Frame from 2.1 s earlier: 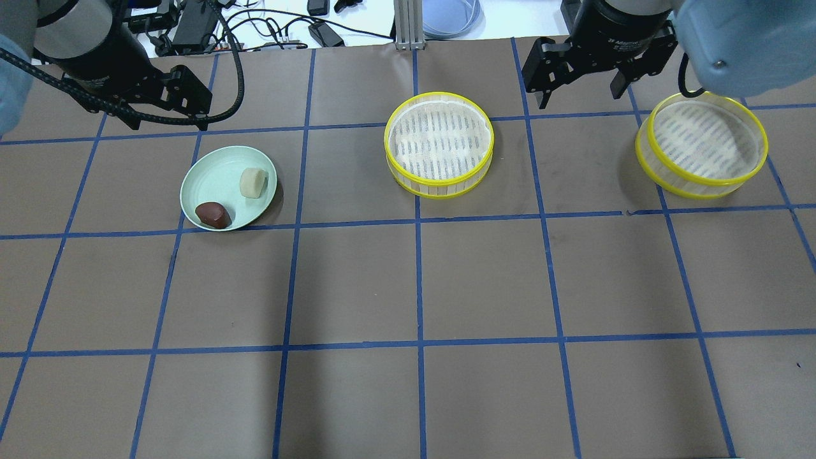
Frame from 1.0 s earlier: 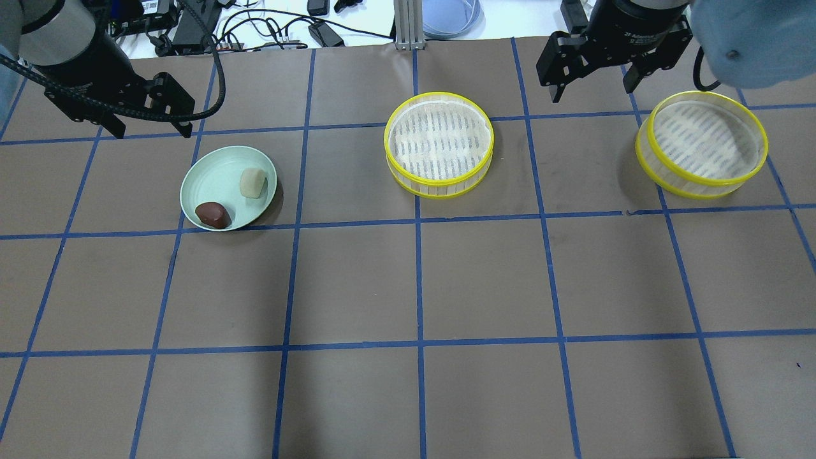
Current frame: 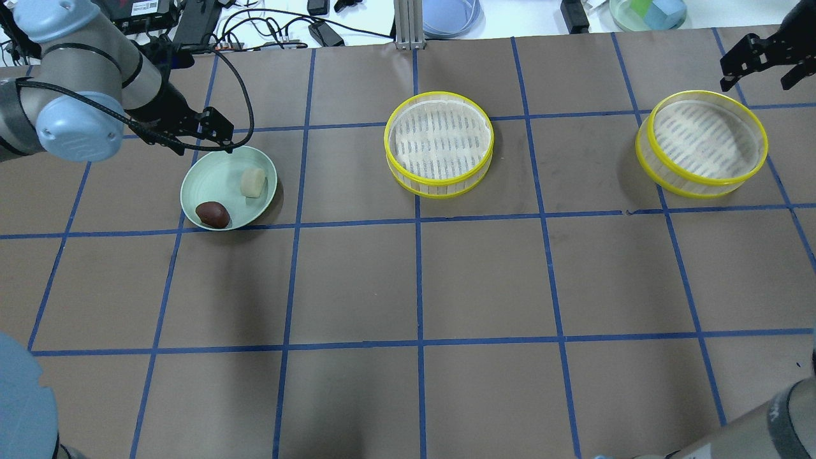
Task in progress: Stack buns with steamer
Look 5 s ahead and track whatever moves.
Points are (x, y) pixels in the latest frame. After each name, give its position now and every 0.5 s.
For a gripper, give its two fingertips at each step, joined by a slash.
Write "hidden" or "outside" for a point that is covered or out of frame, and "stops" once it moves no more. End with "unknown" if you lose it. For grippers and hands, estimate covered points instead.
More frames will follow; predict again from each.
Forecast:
white bun: (254, 182) (254, 182) (251, 181) (255, 171) (295, 139) (335, 106) (389, 108) (414, 121) (417, 125) (420, 130) (426, 139)
yellow-rimmed steamer basket: (701, 144) (701, 144) (701, 144) (703, 144) (709, 145) (715, 146) (715, 134) (689, 120) (647, 115) (627, 112) (608, 106)
robot's left gripper: (185, 153)/(230, 151) (217, 171)/(254, 168) (230, 181)/(262, 179) (241, 171)/(249, 171) (246, 122)/(251, 120) (328, 96)/(331, 95) (389, 107)/(392, 105) (416, 122)/(420, 120) (401, 132)/(434, 113) (403, 134)/(440, 111) (382, 111)/(420, 87)
robot's right gripper: (726, 87)/(782, 86) (746, 108)/(792, 102) (739, 125)/(779, 117) (740, 138)/(773, 131) (750, 141)/(758, 139) (760, 133)/(764, 132) (765, 116)/(769, 115) (740, 102)/(744, 101) (696, 98)/(701, 97) (680, 98)/(685, 97) (668, 91)/(672, 91)

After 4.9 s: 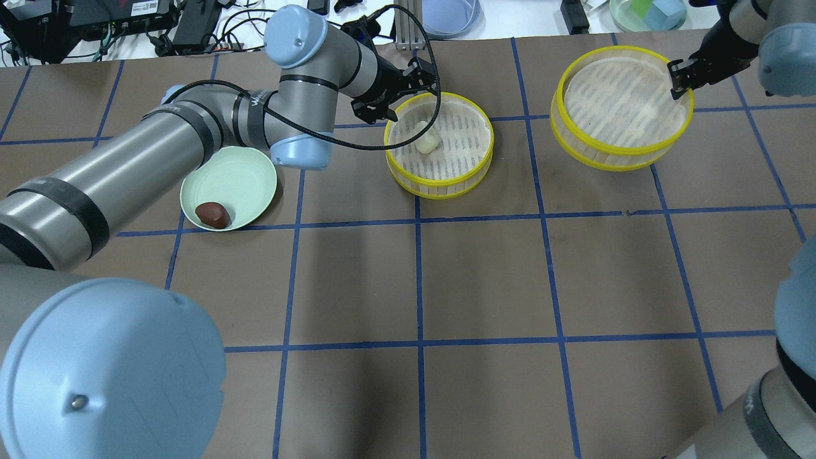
brown bun: (213, 214) (213, 214) (213, 214) (213, 214) (213, 214) (211, 214) (204, 208) (203, 185) (204, 154) (203, 136) (232, 115)
yellow-rimmed steamer basket: (622, 108) (568, 98) (492, 94) (443, 100) (443, 120) (441, 125) stops
robot's left gripper: (397, 119)/(435, 95) (297, 100)/(338, 83) (197, 141)/(241, 133) (192, 187)/(232, 189) (199, 196)/(232, 205) (205, 201)/(231, 210) (210, 206)/(216, 208) (209, 179)/(214, 180) (208, 141)/(212, 141) (205, 129)/(208, 129) (216, 110)/(220, 109)
robot's right gripper: (675, 94)/(680, 94) (630, 87)/(635, 87) (541, 96)/(545, 97) (498, 108)/(502, 109) (499, 123)/(503, 124) (496, 128)/(500, 129) (494, 125)/(499, 126) (493, 126)/(497, 127) (492, 130)/(497, 131) (489, 127)/(502, 130) (481, 98)/(524, 105)

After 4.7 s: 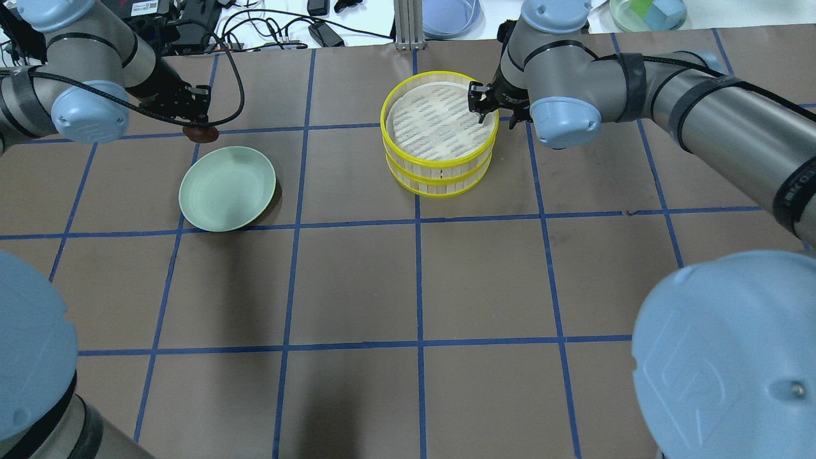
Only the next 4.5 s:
brown bun: (201, 131) (258, 101) (311, 92) (362, 97) (410, 102) (433, 115) (433, 125) stops
robot's left gripper: (203, 123)/(207, 123) (245, 97)/(249, 96) (323, 70)/(326, 67) (377, 87)/(380, 83) (404, 98)/(406, 95) (404, 108)/(422, 84) (352, 101)/(387, 71) (262, 111)/(307, 99) (183, 115)/(237, 105) (155, 122)/(216, 112)
robot's right gripper: (484, 119)/(509, 124) (488, 94)/(540, 100) (532, 116)/(601, 121) (547, 126)/(619, 126) (549, 127)/(621, 123) (554, 127)/(623, 114) (551, 127)/(619, 115) (549, 127)/(618, 116) (550, 130)/(620, 119) (551, 133)/(622, 123)

